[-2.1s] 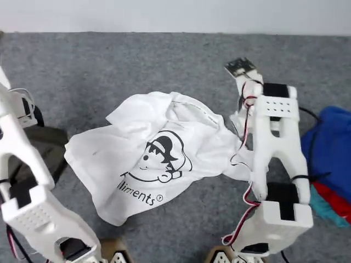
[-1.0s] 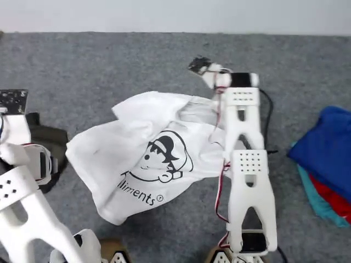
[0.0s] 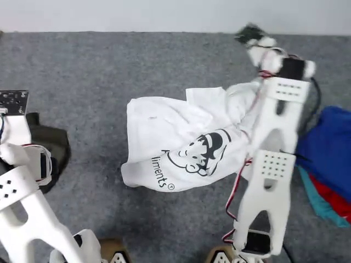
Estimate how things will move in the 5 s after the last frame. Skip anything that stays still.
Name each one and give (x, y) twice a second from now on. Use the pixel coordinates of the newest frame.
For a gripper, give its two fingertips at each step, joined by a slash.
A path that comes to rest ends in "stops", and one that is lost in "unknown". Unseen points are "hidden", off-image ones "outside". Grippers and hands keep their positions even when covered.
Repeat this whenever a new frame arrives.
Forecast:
white printed T-shirt: (204, 138) (211, 137) (213, 137) (210, 137) (210, 137) (210, 137) (210, 136) (213, 128) stops
left gripper: (57, 170)/(56, 163) (57, 170)/(56, 163) (57, 170)/(56, 163) (58, 171)/(56, 164) (61, 175)/(59, 168) (63, 177)/(61, 170) (63, 178)/(61, 170) (63, 178)/(61, 170) (65, 179)/(63, 171) (87, 179)/(85, 171) (145, 168)/(141, 156)
right gripper: (261, 91)/(265, 88) (286, 99)/(290, 96) (291, 102)/(295, 98) (266, 97)/(273, 93) (242, 118)/(258, 111) (207, 116)/(222, 108) (212, 97)/(218, 92) (236, 71)/(241, 67) (247, 70)/(253, 67) (257, 77)/(269, 72) (274, 108)/(286, 102)

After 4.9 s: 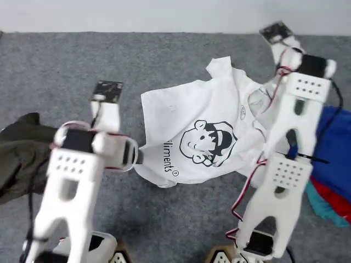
white printed T-shirt: (214, 128) (214, 128) (215, 127) (215, 125) (191, 123) (179, 124) (174, 125) (180, 123) (191, 123) (200, 125) (201, 125)
left gripper: (143, 163)/(140, 153) (150, 187)/(146, 165) (155, 170)/(154, 158) (146, 154)/(149, 150) (86, 136)/(89, 131) (79, 120)/(69, 114) (63, 136)/(51, 130) (57, 163)/(47, 157) (69, 172)/(57, 167) (94, 152)/(83, 147) (124, 123)/(113, 119)
right gripper: (274, 100)/(286, 95) (277, 137)/(287, 129) (276, 148)/(285, 140) (276, 148)/(285, 140) (271, 161)/(280, 153) (238, 161)/(249, 152) (215, 158)/(227, 150) (228, 145)/(236, 139) (259, 136)/(263, 132) (284, 144)/(289, 139) (290, 150)/(296, 144)

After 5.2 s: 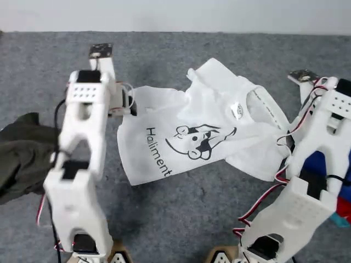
white printed T-shirt: (201, 125) (201, 125) (201, 125) (201, 125) (200, 125) (189, 122) (186, 121) (184, 120) (184, 119) stops
left gripper: (137, 116)/(123, 111) (138, 112)/(131, 108) (143, 116)/(134, 111) (148, 121)/(137, 114) (138, 122)/(135, 118) (118, 89)/(114, 88) (108, 90)/(103, 89) (100, 96)/(94, 95) (99, 124)/(93, 121) (98, 151)/(92, 148) (102, 174)/(96, 169)
right gripper: (291, 150)/(296, 144) (291, 150)/(296, 144) (291, 151)/(297, 145) (292, 152)/(298, 146) (292, 152)/(298, 146) (292, 152)/(298, 146) (270, 162)/(279, 154) (252, 168)/(264, 160) (254, 159)/(263, 152) (256, 150)/(263, 144) (259, 140)/(264, 137)

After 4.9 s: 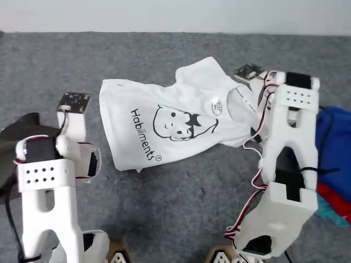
white printed T-shirt: (183, 116) (185, 116) (187, 116) (192, 118) (197, 120) stops
left gripper: (97, 173)/(91, 169) (121, 178)/(114, 172) (145, 183)/(137, 175) (153, 161)/(147, 157) (151, 130)/(146, 127) (140, 132)/(137, 128) (132, 150)/(129, 141) (137, 140)/(133, 134) (152, 135)/(143, 130) (159, 146)/(145, 136) (153, 151)/(146, 144)
right gripper: (258, 142)/(262, 138) (265, 134)/(269, 131) (272, 127)/(277, 123) (281, 130)/(286, 125) (284, 131)/(293, 124) stops

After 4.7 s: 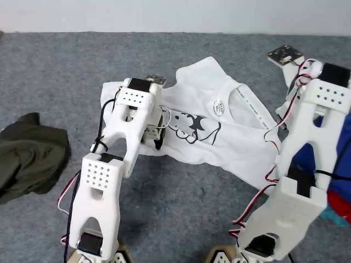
white printed T-shirt: (197, 121) (197, 122) (184, 130) (167, 142) (156, 147) (154, 149) (154, 149) (165, 146) (175, 142) stops
left gripper: (159, 150)/(145, 139) (150, 151)/(147, 147) (122, 174)/(119, 169) (98, 196)/(95, 190) (82, 186)/(78, 181) (76, 190)/(64, 182) (70, 196)/(53, 190) (64, 202)/(45, 197) (62, 203)/(43, 199) (62, 203)/(43, 199) (66, 207)/(46, 203)
right gripper: (283, 131)/(292, 124) (283, 131)/(292, 124) (272, 142)/(281, 135) (252, 163)/(261, 155) (234, 176)/(244, 168) (226, 154)/(237, 146) (219, 129)/(228, 123) (231, 110)/(237, 106) (247, 103)/(253, 99) (247, 111)/(257, 105) (236, 169)/(248, 161)

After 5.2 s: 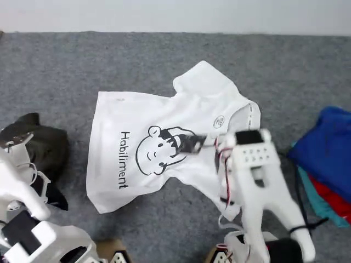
white printed T-shirt: (176, 141) (176, 141) (176, 141) (176, 141) (174, 138) (173, 133) (176, 130) stops
left gripper: (68, 210)/(49, 205) (70, 207)/(53, 202) (71, 204)/(57, 199) (72, 203)/(60, 198) (69, 204)/(59, 200) (69, 204)/(59, 200) (69, 204)/(59, 200) (69, 204)/(59, 200) (79, 205)/(68, 199) (104, 205)/(92, 197) (126, 202)/(112, 188)
right gripper: (229, 204)/(241, 195) (220, 204)/(232, 195) (211, 204)/(224, 195) (207, 200)/(218, 192) (219, 177)/(224, 173) (228, 149)/(233, 145) (241, 138)/(247, 134) (242, 134)/(248, 130) (243, 134)/(249, 130) (244, 141)/(251, 136) (244, 146)/(251, 139)

